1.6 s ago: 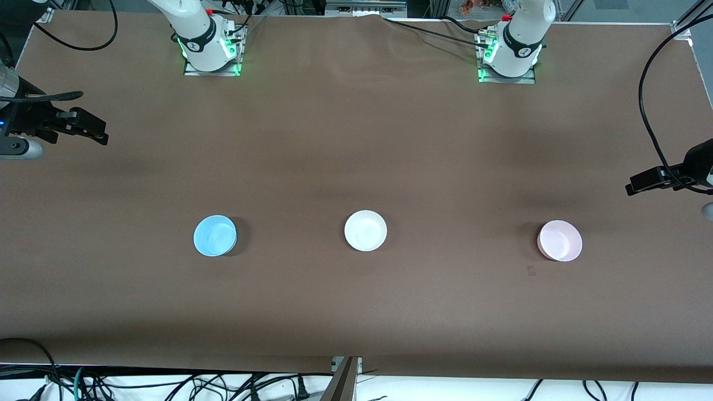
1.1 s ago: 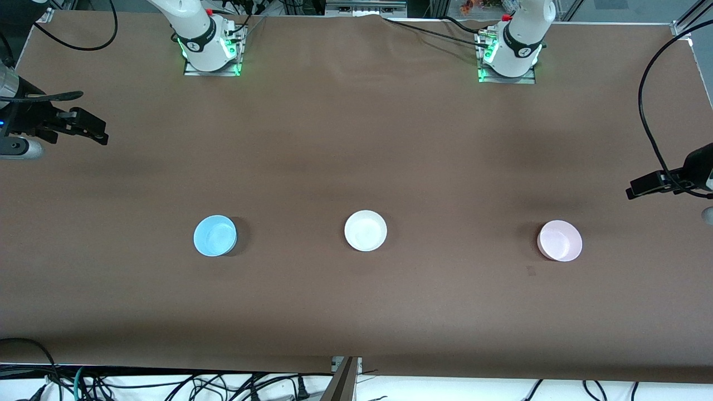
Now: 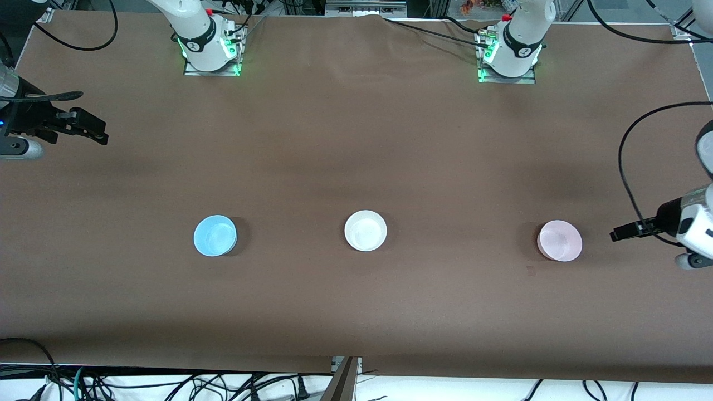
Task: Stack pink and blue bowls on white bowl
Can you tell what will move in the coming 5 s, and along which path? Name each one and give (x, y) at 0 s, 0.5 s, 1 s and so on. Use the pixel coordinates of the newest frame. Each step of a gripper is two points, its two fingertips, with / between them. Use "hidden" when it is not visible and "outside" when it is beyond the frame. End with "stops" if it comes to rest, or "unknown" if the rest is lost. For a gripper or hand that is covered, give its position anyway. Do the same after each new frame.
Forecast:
robot's left gripper: (614, 237)/(647, 230) (589, 238)/(621, 232) (589, 242)/(618, 238) (571, 239)/(598, 237) (572, 236)/(598, 235) (572, 236)/(595, 235) (567, 235)/(587, 234) (569, 235)/(587, 235) (572, 236)/(588, 235) (573, 235)/(586, 235) (574, 235)/(581, 235)
robot's right gripper: (58, 140)/(104, 141) (57, 140)/(103, 141) (58, 140)/(103, 142) (58, 143)/(103, 144) (67, 146)/(111, 146) (71, 155)/(112, 156) (73, 161)/(114, 161) (79, 161)/(120, 161) (91, 151)/(132, 150) (103, 155)/(142, 154) (120, 179)/(157, 179)

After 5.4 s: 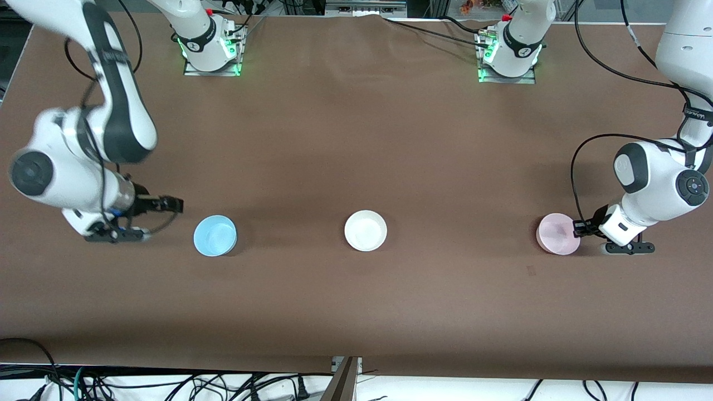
pink bowl: (558, 234) (552, 238) (539, 246) (497, 247) (450, 239) (412, 231) (389, 227) (369, 224) (366, 222) stops
blue bowl: (215, 235) (215, 235) (215, 235) (215, 235) (215, 235) (217, 232) (208, 228) (198, 223) (188, 204) (193, 201) (194, 200)
robot's left gripper: (577, 235)/(577, 235) (576, 236)/(576, 236) (558, 244)/(558, 244) (516, 241)/(517, 241) (463, 228)/(464, 228) (424, 218)/(425, 218) (398, 213)/(398, 212) (382, 211)/(383, 210) (378, 208)/(379, 208) (375, 205)/(376, 205) (374, 204)/(375, 204)
robot's right gripper: (146, 208)/(179, 208) (174, 229)/(204, 228) (183, 233)/(207, 232) (190, 233)/(205, 232) (194, 233)/(203, 232) (199, 233)/(200, 233) (194, 235)/(195, 235) (177, 224)/(178, 224) (160, 203)/(161, 203) (169, 202)/(170, 202) (169, 202)/(171, 202)

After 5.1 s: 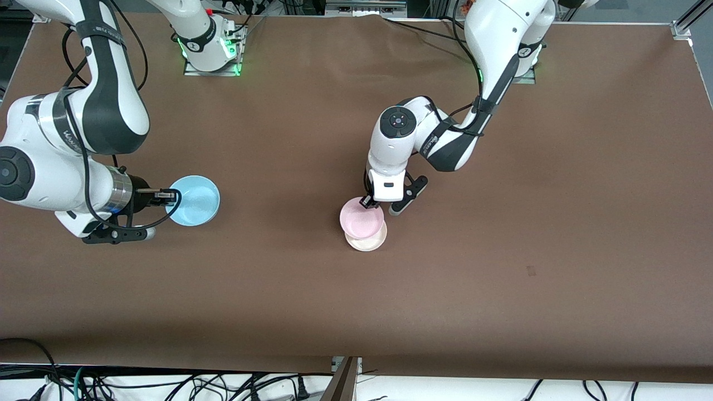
blue bowl: (194, 200) (194, 200) (194, 200) (194, 201) (193, 202) (193, 202) (193, 202) (193, 202) (193, 202) (192, 202) (209, 206)
robot's left gripper: (374, 205)/(375, 204) (374, 208)/(374, 207) (375, 211)/(376, 210) (377, 214)/(377, 213) (376, 217)/(381, 212) (377, 219)/(381, 215) (382, 221)/(382, 221) (384, 221)/(384, 221) (410, 240)/(410, 239) (469, 251)/(469, 251) (571, 242)/(572, 242)

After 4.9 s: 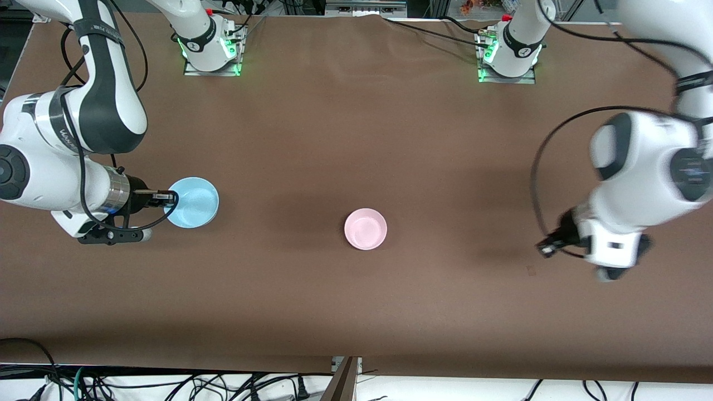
blue bowl: (192, 203) (253, 213) (314, 223) (351, 228) (358, 226) (364, 225) stops
robot's left gripper: (538, 247)/(539, 247) (625, 237)/(625, 237) (647, 222)/(649, 221) (647, 201)/(650, 201) (620, 171)/(627, 171) (611, 170)/(633, 169) (608, 172)/(642, 170) stops
robot's right gripper: (168, 203)/(169, 203) (189, 206)/(190, 206) (286, 223)/(287, 224) (346, 216)/(347, 216) (346, 214)/(347, 215) (349, 214)/(349, 215) (351, 215)/(352, 216) (351, 216)/(351, 216) (347, 215)/(353, 218) (326, 219)/(350, 232) (216, 215)/(249, 227)

